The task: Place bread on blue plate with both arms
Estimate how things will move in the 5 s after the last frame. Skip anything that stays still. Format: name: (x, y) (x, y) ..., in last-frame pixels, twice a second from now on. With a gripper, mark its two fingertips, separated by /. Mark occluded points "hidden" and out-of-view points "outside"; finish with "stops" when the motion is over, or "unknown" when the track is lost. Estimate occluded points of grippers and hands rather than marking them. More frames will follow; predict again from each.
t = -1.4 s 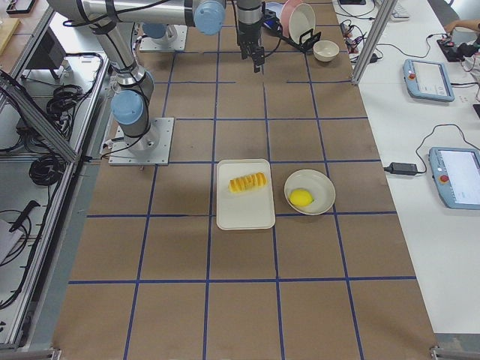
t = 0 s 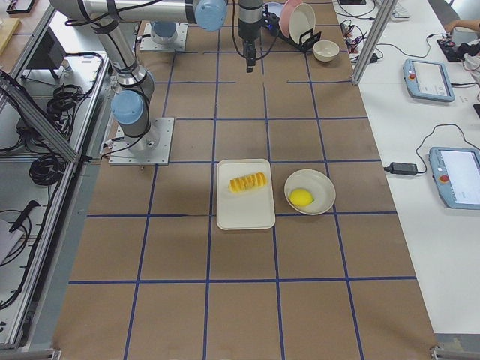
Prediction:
ridged yellow bread: (247, 182) (247, 182) (247, 182) (247, 182) (247, 182) (247, 182) (247, 180) (249, 170) (251, 133) (253, 95) (254, 68)
blue plate: (273, 16) (273, 16) (273, 16) (273, 16) (273, 15) (274, 15) (272, 9) (269, 2) (266, 14) (262, 26) (257, 42)
black robot gripper: (249, 72)/(251, 68) (254, 105)/(256, 101) (257, 137)/(259, 133) (259, 170)/(260, 164) (258, 185)/(259, 178) (257, 187)/(256, 178) (257, 184)/(256, 175) (258, 172)/(257, 165) (259, 134)/(258, 127) (260, 95)/(260, 89) (259, 68)/(259, 62)

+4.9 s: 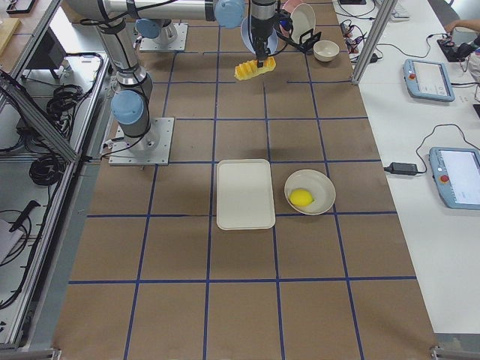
ridged yellow bread: (255, 68) (252, 69) (249, 69) (248, 67) (247, 67) (244, 69) (242, 71) stops
blue plate: (259, 34) (253, 60) (249, 78) stops
black robot gripper: (260, 67)/(260, 62) (257, 68)/(257, 63) (254, 68)/(254, 63) (253, 67)/(252, 61) (251, 66)/(250, 61) (248, 69)/(247, 64) (249, 68)/(247, 64) (252, 65)/(250, 61) (256, 62)/(253, 58) stops

